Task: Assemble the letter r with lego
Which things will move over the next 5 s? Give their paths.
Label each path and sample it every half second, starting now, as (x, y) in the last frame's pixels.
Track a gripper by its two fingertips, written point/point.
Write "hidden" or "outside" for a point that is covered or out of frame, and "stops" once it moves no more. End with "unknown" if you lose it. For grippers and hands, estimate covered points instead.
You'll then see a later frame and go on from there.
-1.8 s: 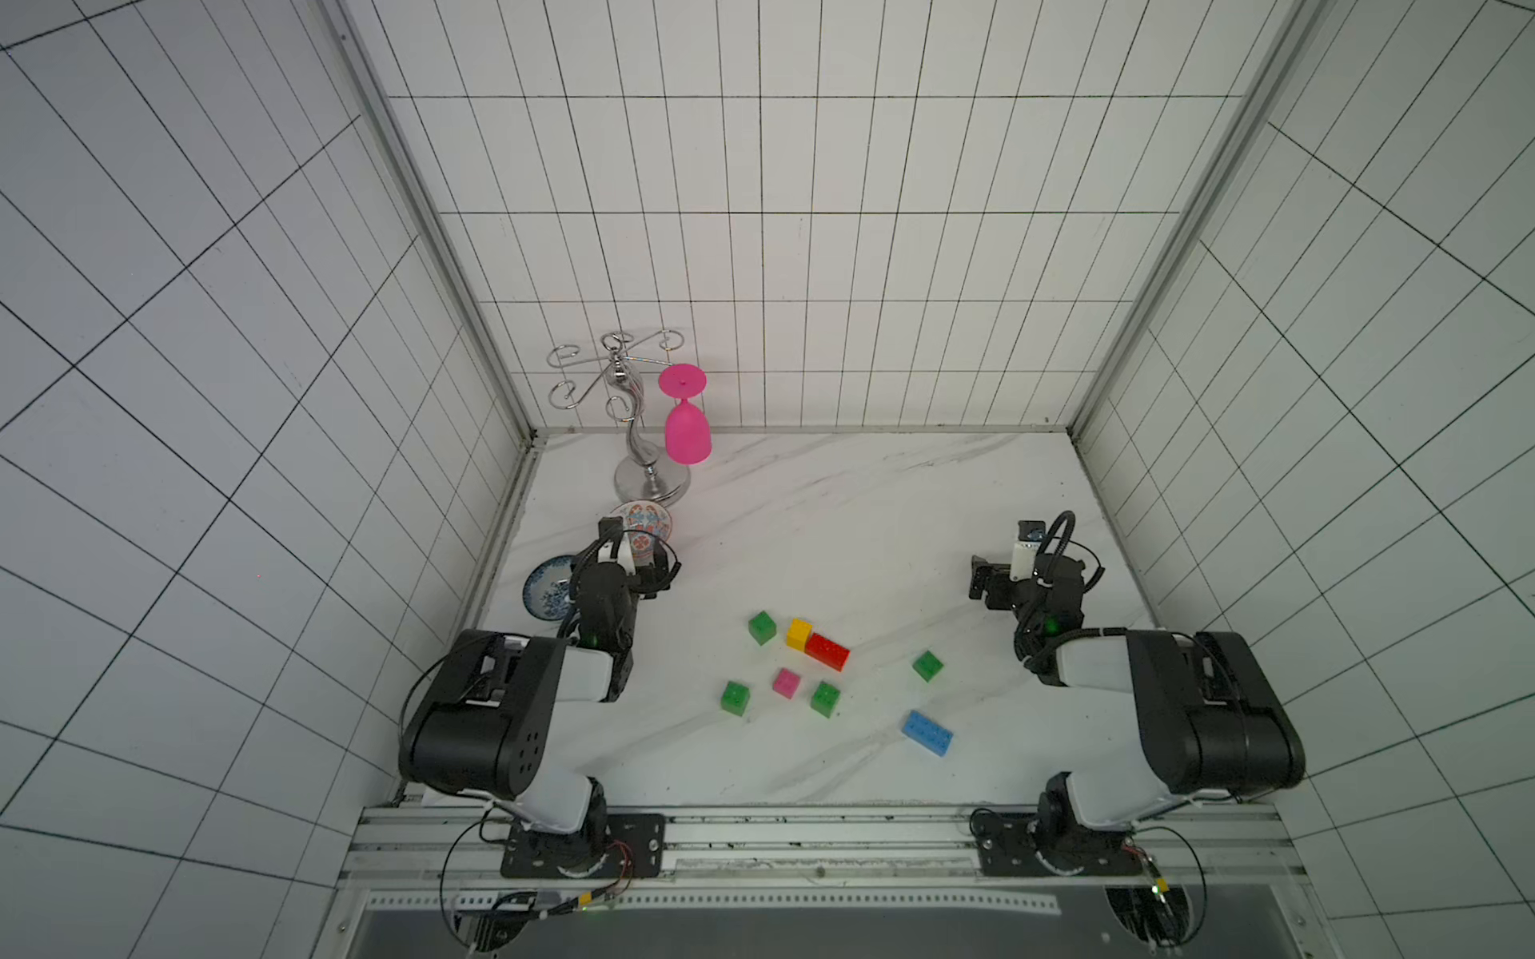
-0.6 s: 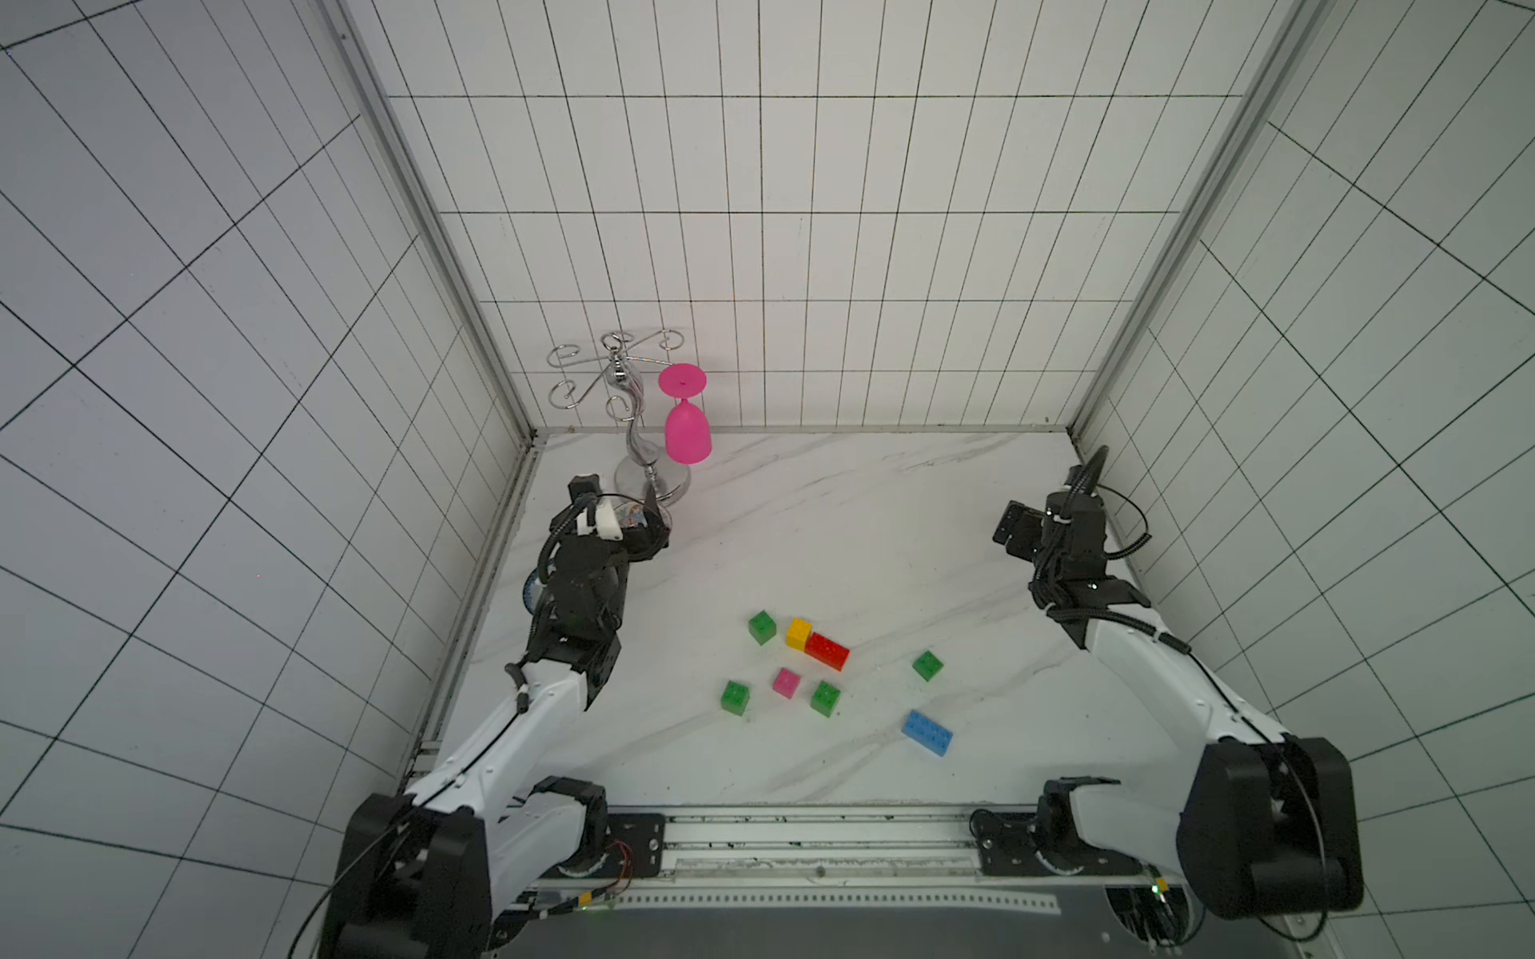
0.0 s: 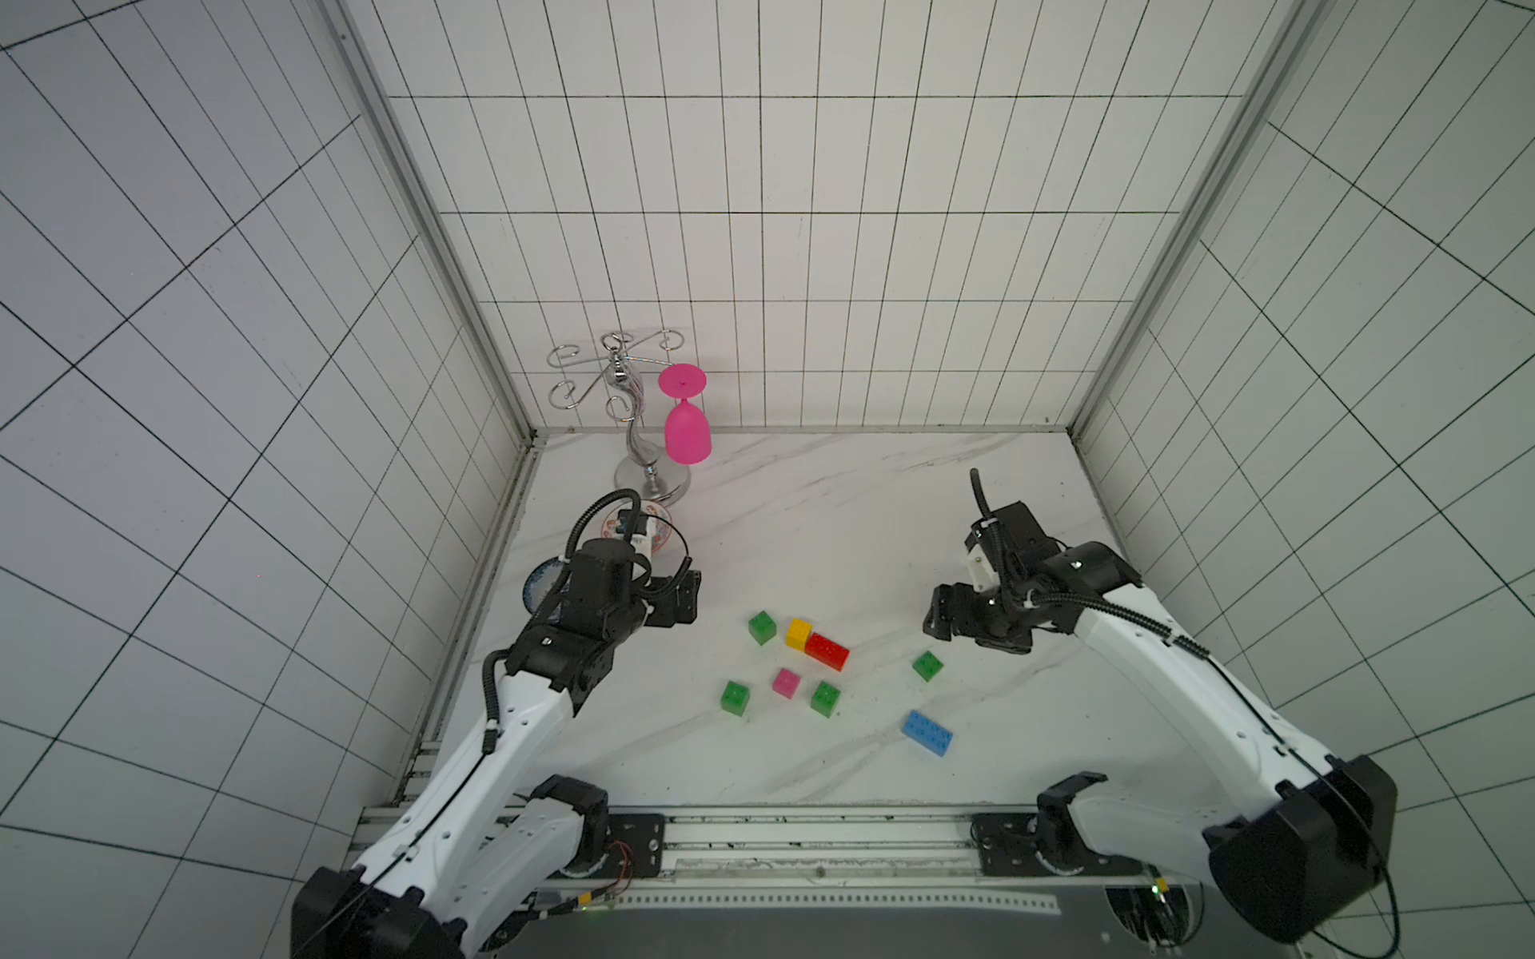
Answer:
yellow square lego brick: (799, 633) (799, 633) (799, 633) (799, 633) (799, 631) (799, 627) (793, 610) (780, 613) (769, 619) stops
robot's left gripper: (637, 573)/(696, 575) (632, 608)/(687, 591) (649, 628)/(698, 605) (654, 615)/(701, 594) (650, 631)/(699, 609) (653, 640)/(701, 618) (649, 645)/(698, 622) stops
robot's right gripper: (925, 628)/(975, 638) (832, 620)/(869, 602) (800, 620)/(831, 594) (796, 638)/(821, 614) (790, 639)/(808, 619) (797, 633)/(809, 621) (791, 609)/(807, 599) (771, 609)/(788, 599) (760, 624)/(776, 615) stops

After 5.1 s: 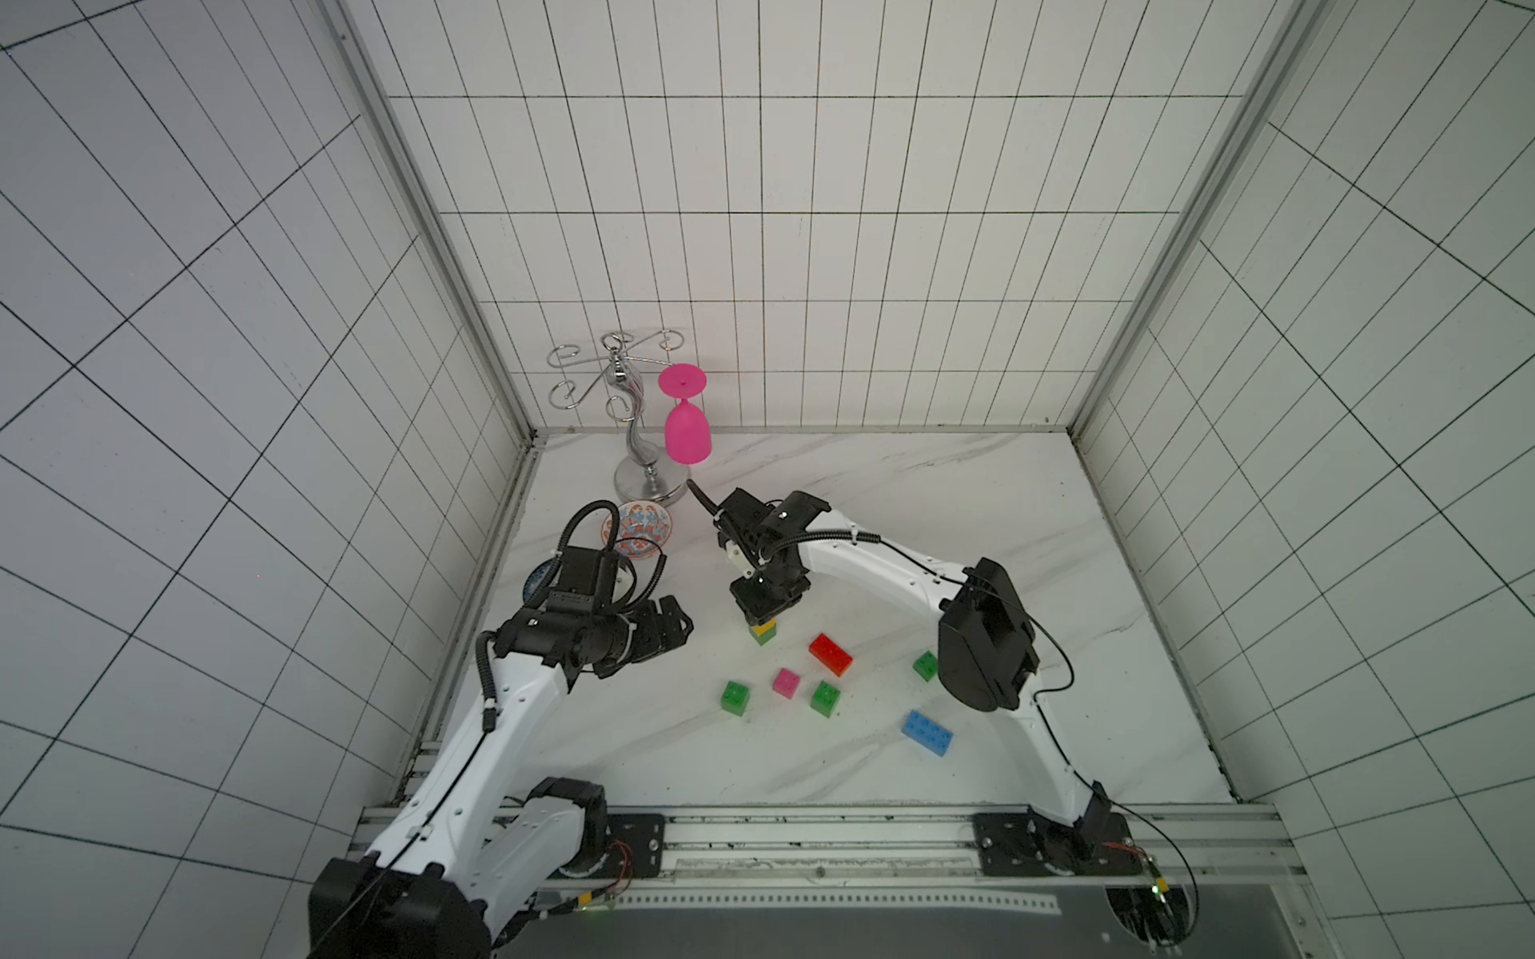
robot's right gripper: (752, 621)/(767, 611) (754, 616)/(770, 605) (758, 618)/(774, 608) (759, 621)/(775, 612) (757, 621)/(774, 612) (757, 629)/(797, 610) (831, 652)/(871, 638) (826, 671)/(861, 656) (829, 661)/(850, 651) (838, 650)/(856, 643) (908, 630)/(928, 627)

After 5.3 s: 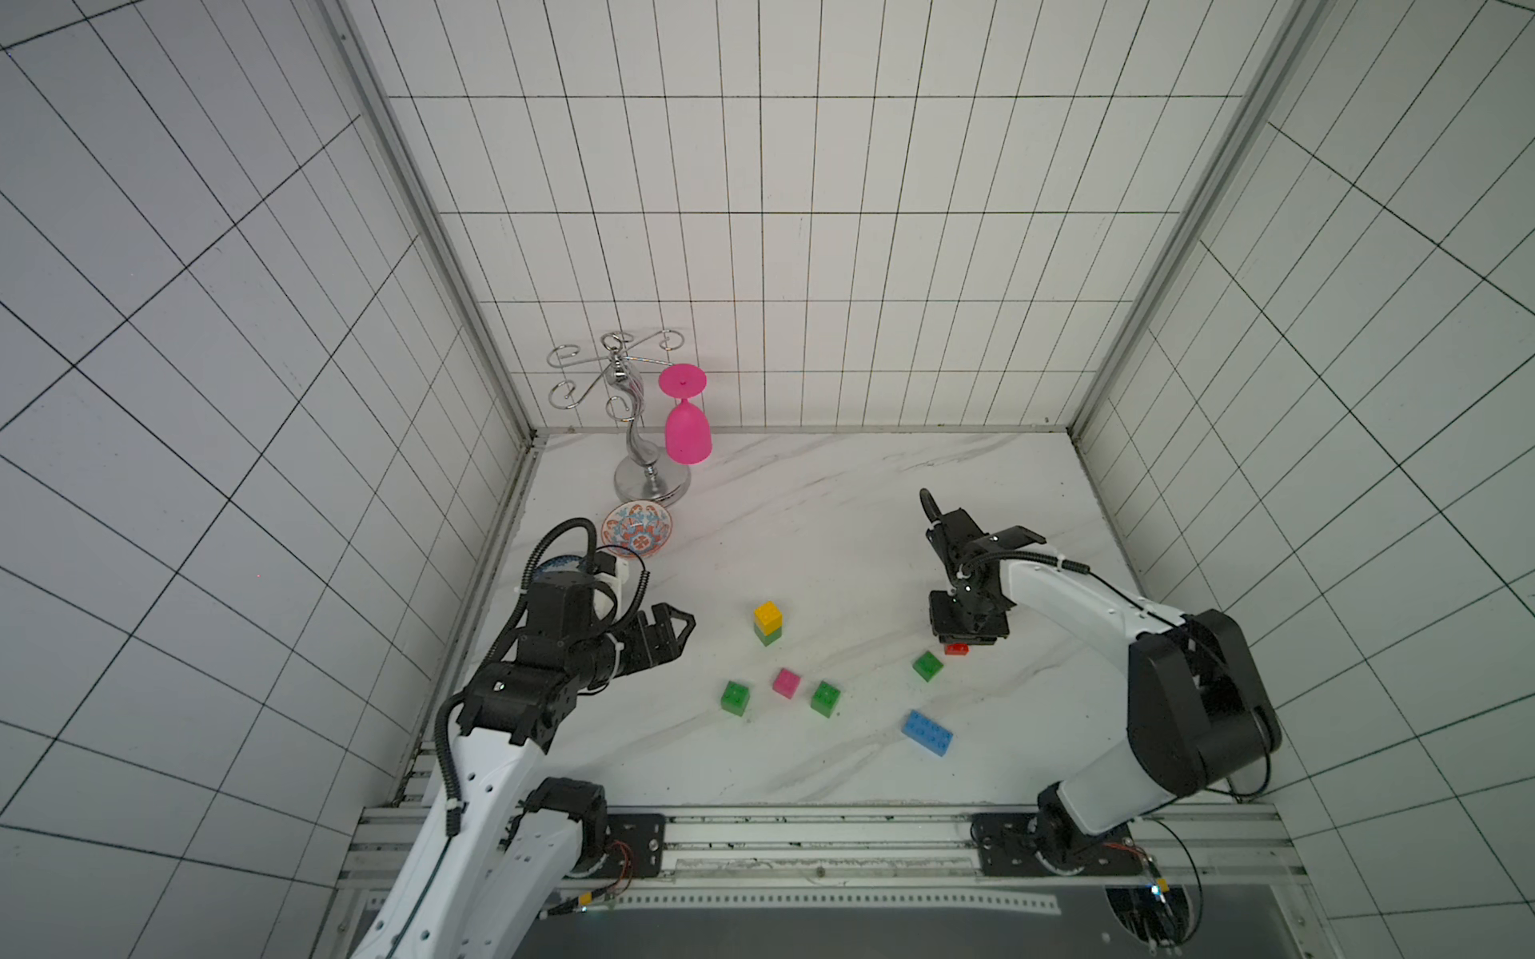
long red lego brick: (955, 635) (955, 655) (935, 674) (925, 663) (914, 652) (904, 645) stops
green square lego brick: (928, 664) (926, 664) (897, 671) stops
robot's right gripper: (943, 640)/(964, 641) (943, 660)/(963, 660) (923, 679)/(944, 679) (918, 656)/(938, 662) (901, 651)/(921, 659) (892, 643)/(912, 650) stops

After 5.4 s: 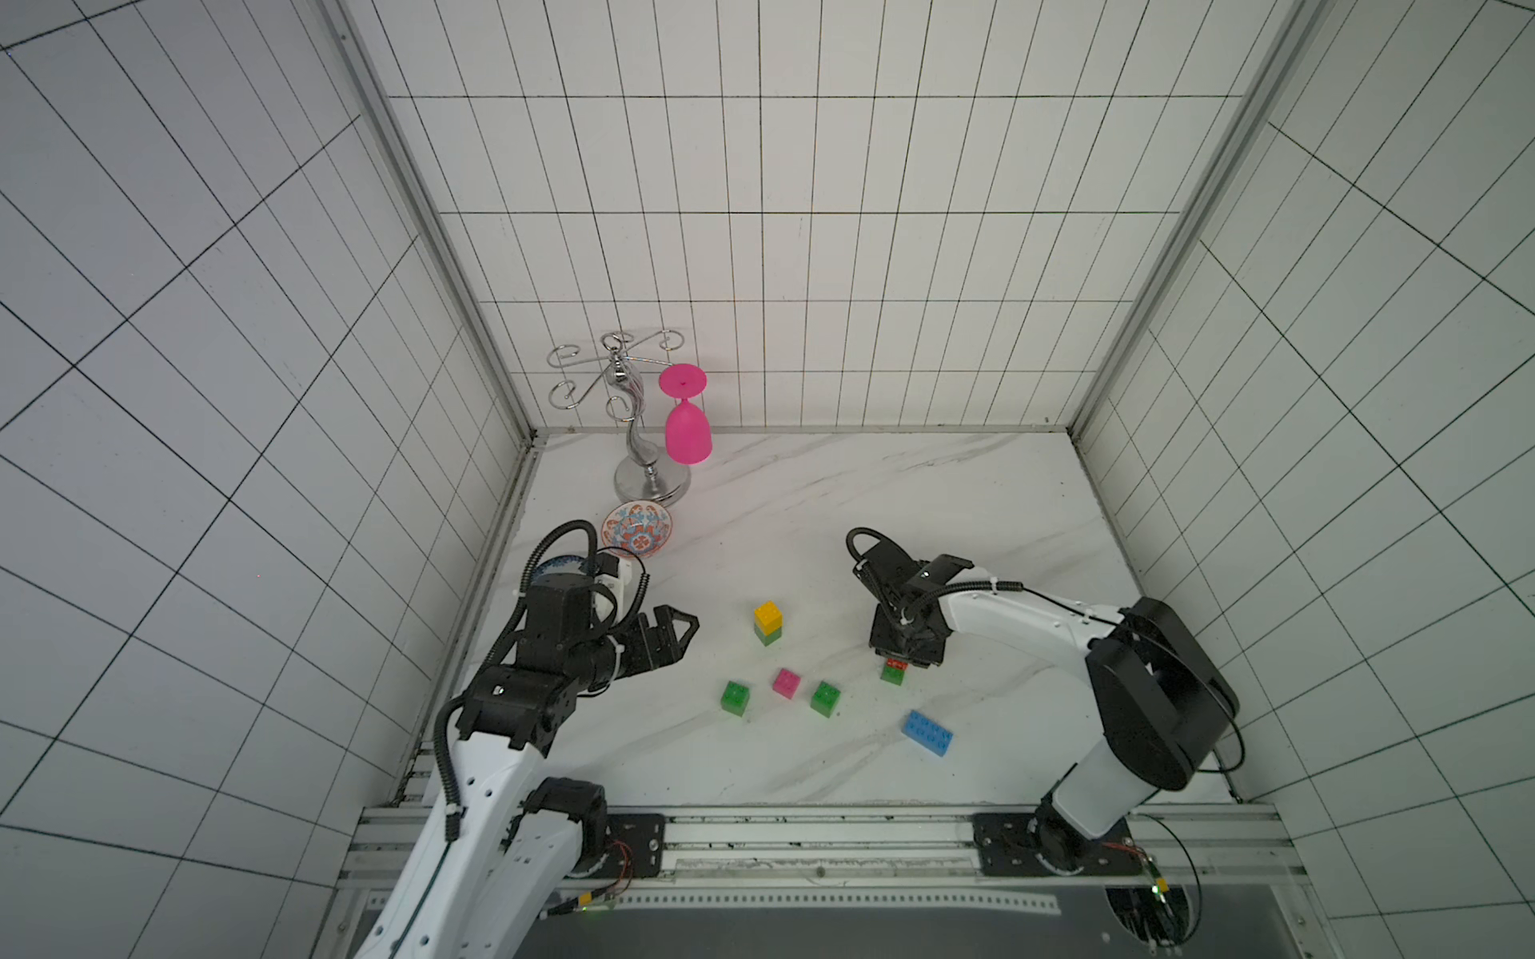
robot's right gripper: (886, 653)/(906, 659) (888, 656)/(907, 664) (881, 652)/(901, 658) (870, 655)/(890, 659) (861, 668)/(899, 674) (860, 667)/(904, 675) (868, 690)/(891, 689) (867, 687)/(901, 675) (869, 660)/(907, 654) (869, 657)/(904, 656) (868, 648)/(896, 646)

